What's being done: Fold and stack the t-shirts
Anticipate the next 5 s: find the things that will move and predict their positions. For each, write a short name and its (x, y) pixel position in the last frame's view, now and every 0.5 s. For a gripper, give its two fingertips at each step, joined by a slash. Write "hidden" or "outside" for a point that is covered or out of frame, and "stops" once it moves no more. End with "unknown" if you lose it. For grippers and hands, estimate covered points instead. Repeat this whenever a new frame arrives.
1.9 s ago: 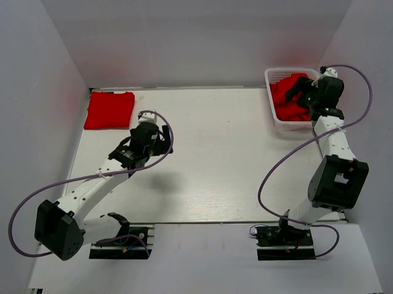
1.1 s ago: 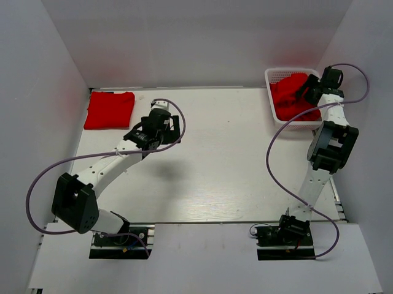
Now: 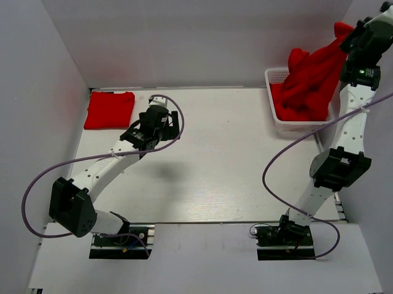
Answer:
red t-shirt: (314, 78) (311, 68) (288, 66) (211, 90) (190, 139) (190, 144) (192, 144) (192, 144) (192, 144) (191, 145) (187, 146)
robot's left gripper: (156, 131)/(176, 130) (154, 131)/(175, 130) (152, 132)/(173, 131) (147, 136)/(168, 134) (142, 151)/(163, 147) (144, 154)/(164, 150) (148, 148)/(169, 145) (162, 146)/(182, 146) (174, 155)/(181, 156) (173, 149)/(173, 149) (167, 140)/(167, 140)
robot's right gripper: (352, 34)/(352, 34) outside outside (225, 3)/(225, 3) (185, 126)/(185, 126) (188, 149)/(199, 140) (207, 131)/(223, 125) (215, 136)/(233, 132) (208, 138)/(224, 136) (205, 139)/(221, 136) (207, 148)/(221, 145)

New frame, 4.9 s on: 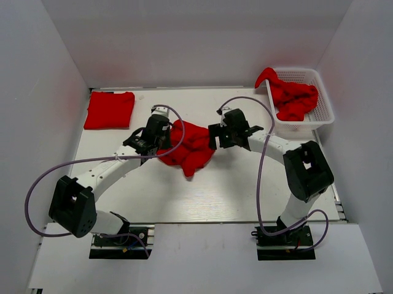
red t-shirt: (187, 146) (187, 146) (187, 146) (191, 139) (220, 109) (284, 131) (263, 146) (238, 152) (232, 150) stops
robot's left gripper: (168, 140)/(168, 140) (167, 140)/(167, 140) (166, 141)/(166, 141) (159, 130)/(159, 130) (125, 87)/(125, 87) (72, 75)/(72, 75) (92, 75)/(92, 75) (124, 106)/(146, 100) (159, 117)/(180, 118) (190, 134)/(199, 135) (196, 133)/(196, 133)
robot's right gripper: (209, 146)/(224, 142) (207, 147)/(220, 145) (204, 136)/(213, 134) (213, 118)/(213, 118) (269, 68)/(269, 68) (321, 64)/(321, 64) (253, 60)/(253, 60) (194, 128)/(203, 124) (230, 121)/(246, 123) (264, 151)/(281, 160) (272, 162)/(288, 172)

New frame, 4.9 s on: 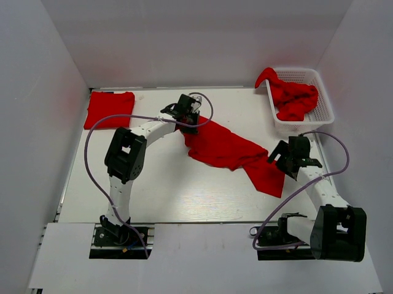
red t-shirt: (232, 150) (232, 149) (230, 148) (218, 126) (214, 116) (202, 131) (200, 159) (200, 166) (200, 166) (201, 162) (196, 163)
robot's left gripper: (197, 133)/(197, 133) (193, 124)/(193, 124) (190, 125)/(190, 125) (170, 85)/(170, 85) (100, 73)/(100, 73) (84, 80)/(84, 80) (149, 97)/(167, 95) (156, 115)/(174, 113) (154, 168)/(172, 163) (151, 154)/(169, 148) (165, 127)/(181, 125)
robot's right gripper: (270, 161)/(287, 171) (273, 170)/(289, 181) (274, 166)/(274, 166) (306, 115)/(306, 115) (354, 85)/(354, 85) (363, 84)/(363, 84) (277, 126)/(283, 128) (254, 129)/(270, 130) (226, 129)/(240, 127) (232, 147)/(248, 149) (227, 173)/(243, 170)

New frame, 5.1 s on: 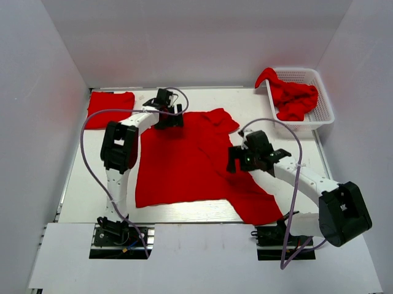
robot's left gripper: (164, 128)/(181, 126) (146, 126)/(165, 123) (151, 137)/(169, 134) (150, 136)/(167, 131) (148, 135)/(164, 130) (143, 134)/(159, 128) (139, 133)/(155, 127) stops
robot's right gripper: (227, 169)/(243, 166) (197, 138)/(213, 132) (191, 141)/(206, 135) (199, 141)/(204, 139) (205, 138)/(205, 138) (223, 133)/(223, 133) (256, 132)/(256, 132) (257, 122)/(266, 122) (230, 135)/(246, 133) (232, 157)/(248, 159) (247, 148)/(263, 153)

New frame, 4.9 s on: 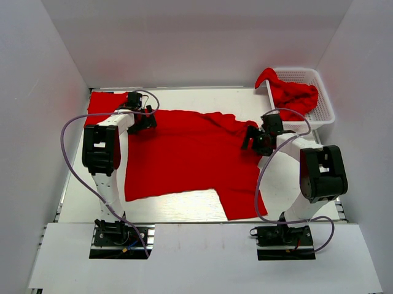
red t-shirt: (195, 157) (196, 156) (196, 156) (196, 156) (196, 156) (196, 156) (198, 152) (198, 150) (199, 148) (199, 148) (203, 148)
robot's left gripper: (136, 133)/(153, 128) (140, 131)/(157, 128) (139, 140)/(156, 136) (144, 151)/(161, 147) (144, 151)/(161, 147) (144, 151)/(161, 147) (144, 149)/(161, 145) (145, 144)/(162, 141) (146, 144)/(162, 141) (142, 151)/(159, 146) (142, 144)/(159, 139)
robot's right gripper: (242, 149)/(258, 153) (247, 142)/(263, 144) (231, 139)/(247, 137) (218, 110)/(234, 107) (213, 115)/(221, 113) (218, 115)/(218, 115) (225, 92)/(225, 92) (222, 93)/(235, 85) (226, 85)/(243, 80) (230, 150)/(247, 150) (244, 143)/(260, 147)

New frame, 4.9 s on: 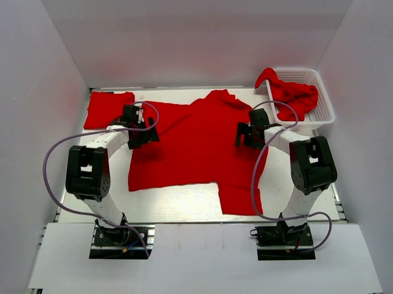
red t-shirt: (202, 148) (205, 148) (208, 148) (208, 148) (208, 148) (208, 148) (208, 148) (208, 149) (207, 144) (206, 141) (207, 137)
robot's left gripper: (142, 146)/(159, 141) (142, 149)/(159, 142) (131, 195)/(149, 185) (138, 194)/(147, 188) (144, 188)/(144, 188) (145, 185)/(145, 185) (145, 184)/(145, 184) (145, 194)/(145, 194) (145, 172)/(145, 172) (143, 157)/(143, 157) (143, 143)/(143, 143)
robot's right gripper: (237, 145)/(254, 148) (241, 142)/(258, 144) (244, 156)/(262, 158) (245, 164)/(264, 167) (242, 184)/(261, 189) (241, 204)/(260, 211) (248, 210)/(248, 210) (249, 214)/(249, 214) (244, 184)/(244, 184) (248, 149)/(248, 149) (251, 131)/(251, 131)

